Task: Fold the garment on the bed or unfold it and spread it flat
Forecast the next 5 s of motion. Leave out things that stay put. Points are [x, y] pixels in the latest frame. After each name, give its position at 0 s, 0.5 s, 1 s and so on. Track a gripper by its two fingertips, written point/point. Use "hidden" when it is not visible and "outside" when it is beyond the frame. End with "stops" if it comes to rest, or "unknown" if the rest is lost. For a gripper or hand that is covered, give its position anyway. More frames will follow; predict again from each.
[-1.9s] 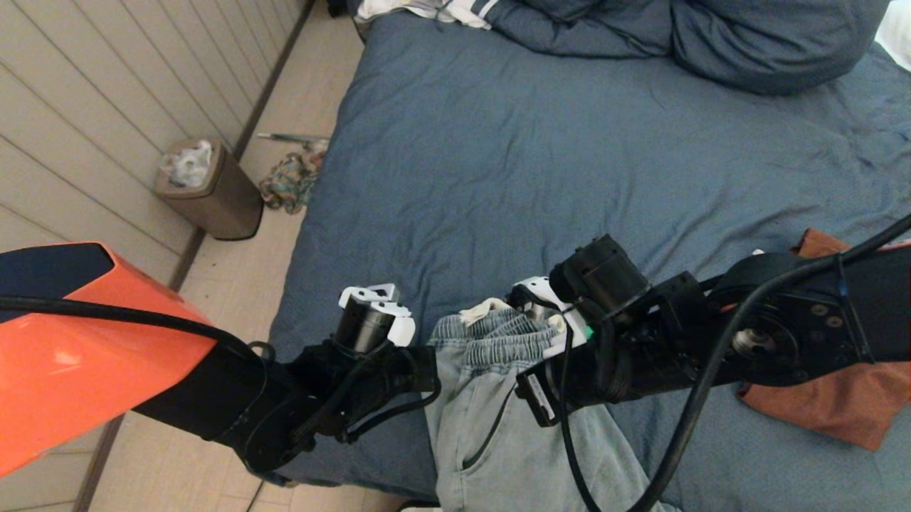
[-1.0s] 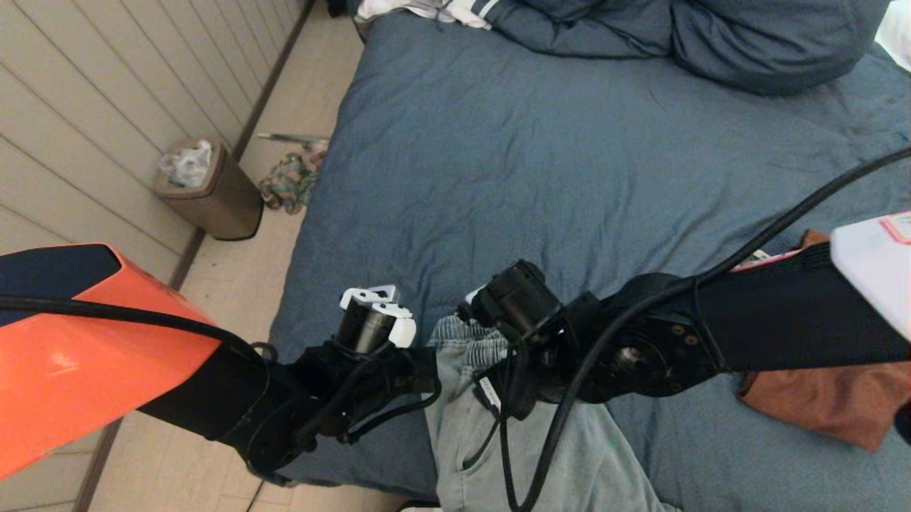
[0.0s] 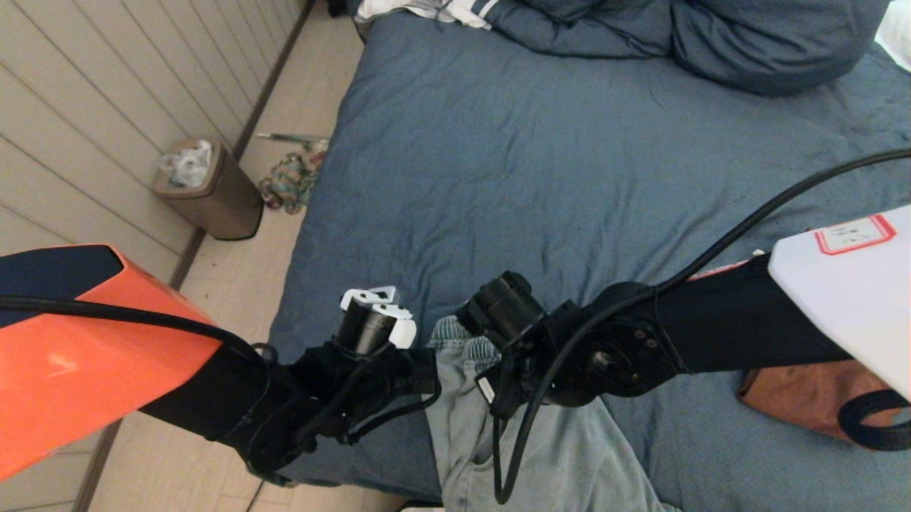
light blue jeans: [530, 417] [530, 412] [532, 408] [544, 404] [548, 402] [550, 402] [551, 402] [559, 399] stops
robot's left gripper: [422, 358]/[423, 358] [414, 340]/[415, 340] [388, 306]/[389, 306] [390, 312]/[391, 311] [419, 334]/[421, 334] [463, 334]/[464, 334] [484, 355]/[486, 355] [478, 372]/[479, 372] [468, 362]/[469, 362] [467, 355]/[468, 355] [471, 344]/[472, 344]
robot's right gripper: [505, 377]/[507, 375] [544, 350]/[546, 348] [590, 323]/[594, 323] [646, 321]/[649, 320] [649, 320]/[652, 320] [653, 322]/[656, 322] [653, 322]/[655, 323] [691, 320]/[693, 320] [722, 321]/[725, 321] [688, 316]/[718, 318] [639, 297]/[685, 294]

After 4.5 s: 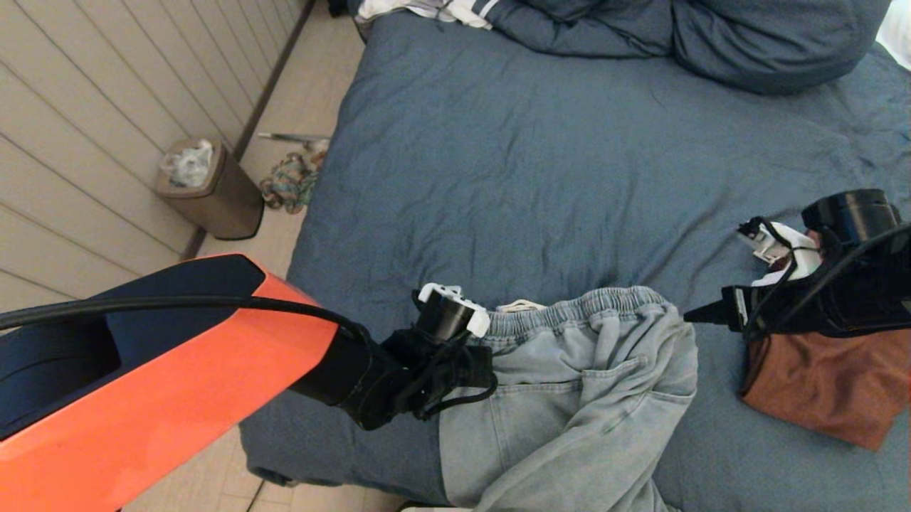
light blue jeans: [564, 398] [563, 398] [563, 397] [562, 397] [562, 397] [562, 397] [562, 397] [550, 391] [519, 378] [508, 375] [508, 377]
robot's left gripper: [467, 355]/[468, 355] [470, 345]/[471, 345] [473, 321]/[474, 321] [449, 323]/[472, 323] [452, 299]/[503, 299] [457, 303]/[514, 307] [471, 313]/[503, 316] [479, 296]/[484, 296] [425, 233]/[430, 232] [427, 243]/[431, 243] [429, 252]/[433, 252]
robot's right gripper: [689, 319]/[717, 320] [643, 295]/[689, 293] [608, 305]/[661, 297] [603, 298]/[658, 291] [600, 288]/[657, 281] [600, 285]/[656, 279] [600, 282]/[657, 276] [601, 282]/[657, 276] [594, 282]/[651, 278] [539, 305]/[594, 294] [506, 381]/[571, 340]

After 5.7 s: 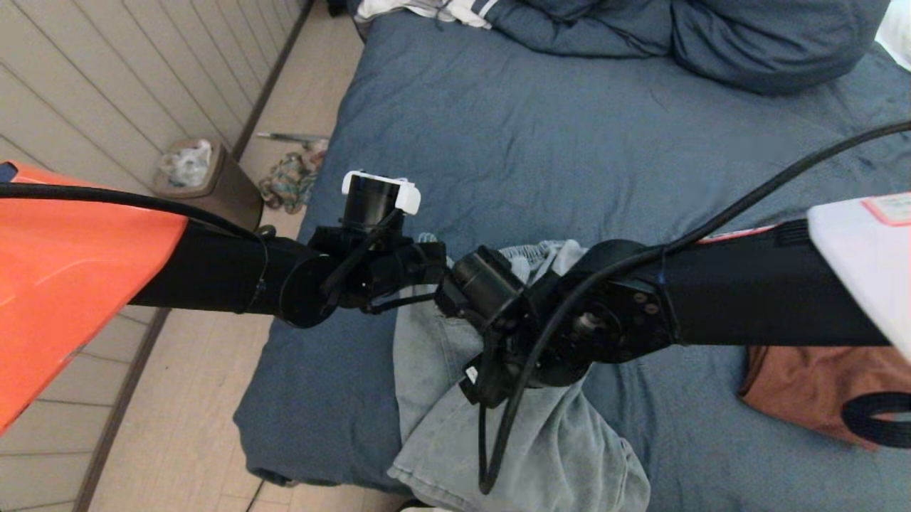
light blue jeans: [508, 377] [508, 377] [510, 378] [520, 382] [535, 389] [547, 394] stops
robot's right gripper: [469, 389]/[529, 341] [475, 391]/[523, 350] [515, 372]/[520, 368] [574, 387]/[576, 385] [683, 421]/[685, 419] [777, 463]/[779, 462] [818, 460]/[847, 452] [754, 424]/[817, 411] [679, 406]/[681, 404] [602, 410]/[613, 403] [576, 439]/[617, 409]

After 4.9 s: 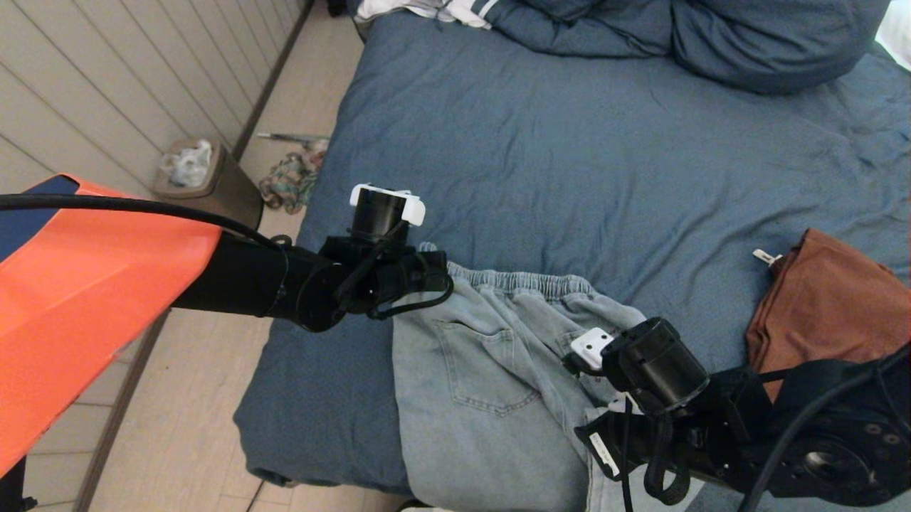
robot's left gripper: [429, 265]/[433, 265] [430, 270]/[434, 270] [431, 272]/[435, 271] [431, 273]/[435, 273] [423, 260]/[427, 260] [419, 257]/[423, 257] [419, 256]/[423, 256] [414, 250]/[419, 250] stops
robot's right gripper: [580, 433]/[616, 407] [575, 451]/[625, 414] [594, 446]/[622, 428] [626, 427]/[631, 424] [706, 447]/[712, 443] [714, 452]/[721, 449] [702, 473]/[748, 450] [719, 485]/[785, 456] [684, 459]/[755, 432] [639, 438]/[707, 415] [664, 430]/[691, 421]

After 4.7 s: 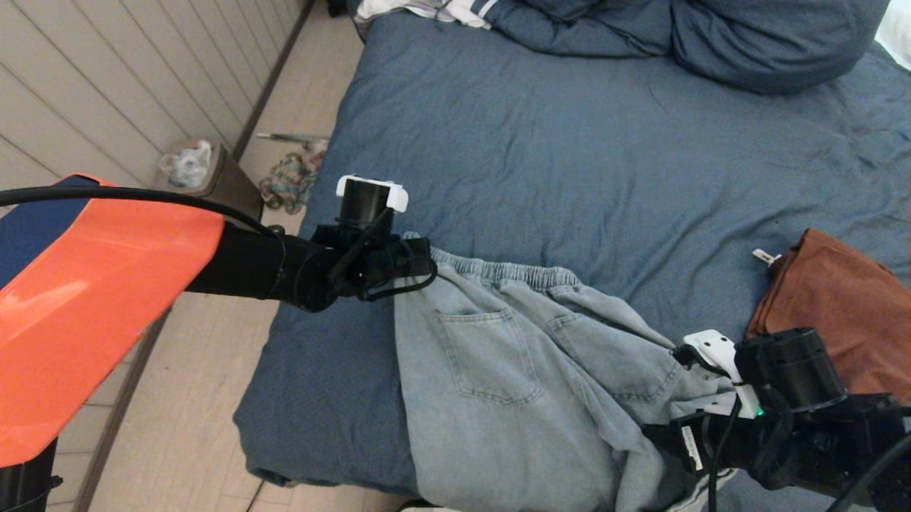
robot's left gripper: [410, 251]/[414, 251] [409, 249]/[413, 248] [392, 238]/[396, 237] [385, 233]/[389, 233] [384, 234]/[388, 233] [387, 234]/[391, 234] [390, 236]/[394, 235] [421, 272]/[425, 272] [445, 318]/[450, 318] [424, 280]/[429, 280] [410, 221]/[415, 221]
robot's right gripper: [645, 432]/[698, 415] [689, 432]/[693, 431] [751, 467]/[756, 466] outside outside [793, 490]/[861, 481] [695, 300]/[697, 300] [561, 223]/[562, 223] [517, 233]/[519, 233] [514, 235]/[516, 235] [521, 206]/[522, 206]

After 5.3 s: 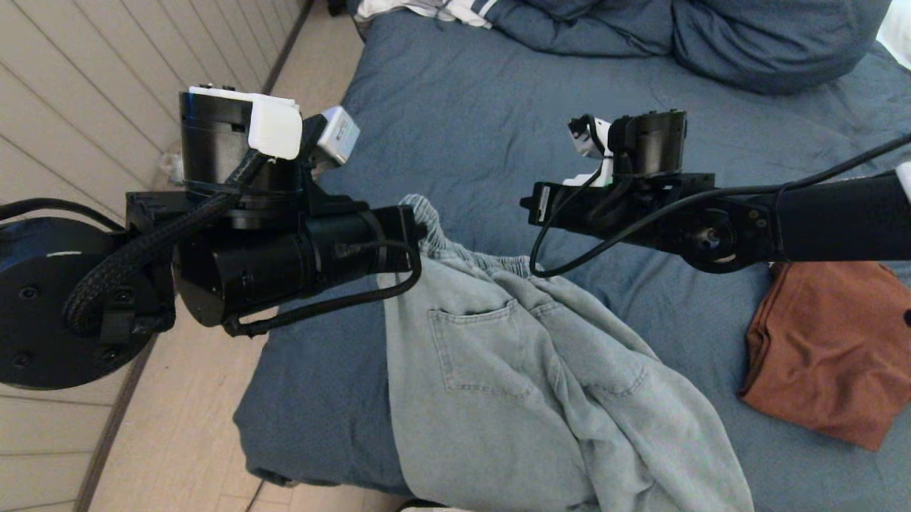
light blue jeans: [544, 387] [560, 401] [565, 408] [565, 410] [565, 408] [556, 401] [541, 388] [528, 367] stops
robot's left gripper: [417, 228]/[423, 227] [406, 326]/[411, 327] [418, 370]/[423, 371] [421, 378]/[425, 379] [420, 370]/[424, 371] [410, 316]/[414, 316] [401, 248]/[406, 248] [386, 192]/[390, 191] [377, 207]/[381, 207] [375, 219]/[379, 219] [377, 227]/[381, 226]
robot's right gripper: [522, 200]/[523, 200] [473, 232]/[496, 232] [449, 270]/[489, 264] [462, 292]/[492, 283] [482, 270]/[483, 270] [498, 225]/[500, 225] [531, 184]/[532, 184] [554, 145]/[555, 145] [543, 149]/[544, 149] [513, 160]/[538, 159] [510, 208]/[554, 209]

